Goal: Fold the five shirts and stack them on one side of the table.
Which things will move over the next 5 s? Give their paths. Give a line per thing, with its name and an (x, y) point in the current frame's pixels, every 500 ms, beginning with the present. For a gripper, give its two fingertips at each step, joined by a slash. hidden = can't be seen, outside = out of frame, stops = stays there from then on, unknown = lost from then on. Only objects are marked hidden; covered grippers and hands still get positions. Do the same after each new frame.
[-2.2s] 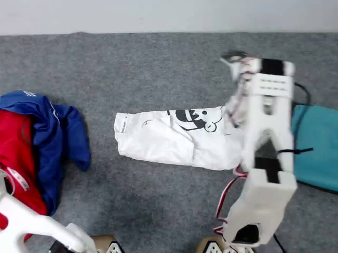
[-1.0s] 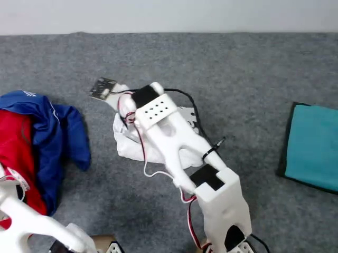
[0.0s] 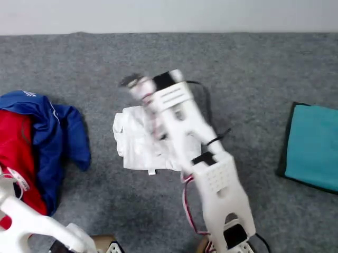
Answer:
white printed shirt: (158, 139) (159, 139) (159, 139) (159, 139) (159, 139) (159, 139) (159, 139) (158, 139) (156, 136) (154, 133) (154, 133)
left gripper: (6, 181)/(13, 181) (5, 179)/(12, 179) (5, 178)/(12, 178) (69, 156)/(79, 157) (108, 147)/(117, 149) (115, 136)/(128, 142) (121, 134)/(134, 143) (125, 142)/(134, 148) (126, 136)/(130, 139) (124, 128)/(128, 131) (128, 131)/(132, 134)
right gripper: (157, 154)/(161, 152) (131, 136)/(135, 133) (126, 132)/(130, 129) (183, 111)/(187, 109) (239, 115)/(244, 114) (270, 146)/(275, 146) stops

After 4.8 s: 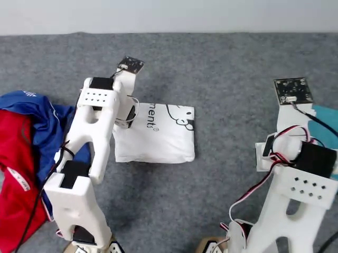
white printed shirt: (153, 132) (155, 135) (156, 136) (156, 137) (156, 137) (156, 137) (156, 137) (156, 137) (157, 138) (157, 139) (163, 140)
left gripper: (121, 126)/(126, 130) (138, 138)/(143, 141) (144, 150)/(148, 153) (135, 150)/(139, 153) (110, 141)/(114, 143) (51, 146)/(56, 147) (28, 162)/(33, 162) (26, 167)/(31, 167) (28, 169)/(33, 169) (29, 170)/(35, 170) (31, 171)/(36, 171)
right gripper: (270, 148)/(276, 148) (270, 148)/(276, 148) (270, 148)/(276, 148) (270, 149)/(276, 149) (251, 149)/(256, 149) (201, 150)/(207, 148) (187, 150)/(196, 147) (184, 142)/(201, 137) (183, 146)/(200, 141) (183, 154)/(195, 149) (191, 156)/(200, 152)

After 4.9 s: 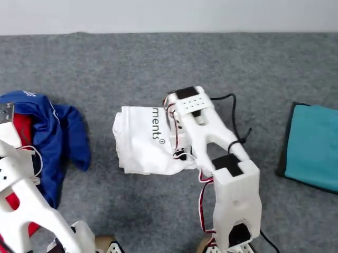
white printed shirt: (157, 140) (184, 134) (198, 125) (199, 126) (199, 126) (199, 126) (198, 126) (204, 124) (234, 119) (281, 120) (305, 132)
right gripper: (182, 160)/(192, 156) (220, 134)/(226, 130) (235, 110)/(242, 105) (226, 109)/(242, 105) (209, 116)/(235, 119) (204, 127)/(229, 132) (205, 128)/(221, 131) (216, 124)/(223, 126) (240, 113)/(247, 113) (285, 113)/(292, 113) (315, 124)/(321, 125)

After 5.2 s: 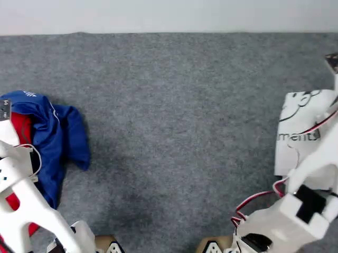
white printed shirt: (309, 138) (323, 139) (329, 141) (329, 141) (325, 147) (324, 150) (326, 157) stops
teal folded shirt: hidden (320, 148) (320, 148) (320, 148) (318, 151) (317, 152) (318, 154) stops
left gripper: (29, 168)/(34, 168) (29, 169)/(34, 169) (32, 172)/(37, 172) (32, 172)/(37, 172) (32, 172)/(37, 172) (32, 172)/(37, 172) (32, 172)/(37, 172) (32, 172)/(37, 172) (33, 173)/(39, 173) (34, 174)/(40, 174) (29, 176)/(39, 175)
right gripper: (321, 129)/(327, 130) (333, 135)/(337, 137) outside (316, 138)/(325, 140) (306, 152)/(313, 154) (326, 153)/(332, 155) outside outside outside (324, 145)/(330, 147) (316, 131)/(321, 132)

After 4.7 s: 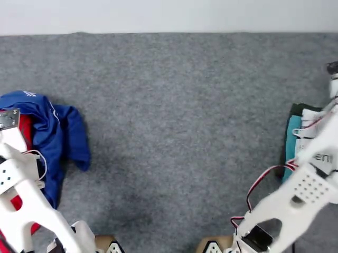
red shirt: (15, 179) (15, 179) (15, 179) (15, 179) (16, 178) (11, 157) (8, 112) (143, 107) (175, 126) (164, 129) (134, 139)
left gripper: (34, 174)/(40, 174) (26, 177)/(39, 176) (18, 180)/(38, 177) (15, 184)/(38, 180) (18, 191)/(38, 184) (2, 158)/(6, 158) (0, 92)/(4, 92) (119, 57)/(125, 61) (171, 102)/(175, 105) (142, 124)/(146, 127) (76, 156)/(80, 159)
right gripper: (319, 132)/(325, 134) (314, 130)/(319, 131) (308, 128)/(314, 129) (303, 131)/(308, 132) (296, 143)/(301, 143) (297, 142)/(302, 142) (297, 142)/(302, 142) (295, 144)/(301, 144) (289, 153)/(295, 153) stops

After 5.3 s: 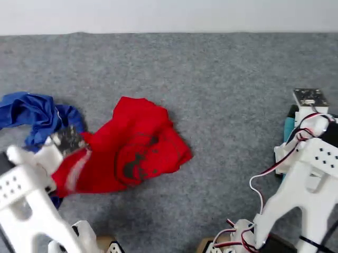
red shirt: (123, 150) (122, 152) (122, 154) (123, 155) (124, 158) stops
left gripper: (54, 182)/(59, 186) (63, 171)/(70, 177) (87, 164)/(96, 171) (122, 161)/(132, 166) (137, 150)/(145, 156) (128, 133)/(135, 138) (112, 120)/(122, 123) (113, 115)/(126, 118) (117, 110)/(129, 116) (123, 119)/(135, 126) (131, 120)/(136, 124)
right gripper: (289, 153)/(294, 153) (290, 153)/(295, 153) (284, 151)/(290, 151) (275, 148)/(280, 148) (271, 147)/(276, 147) stops

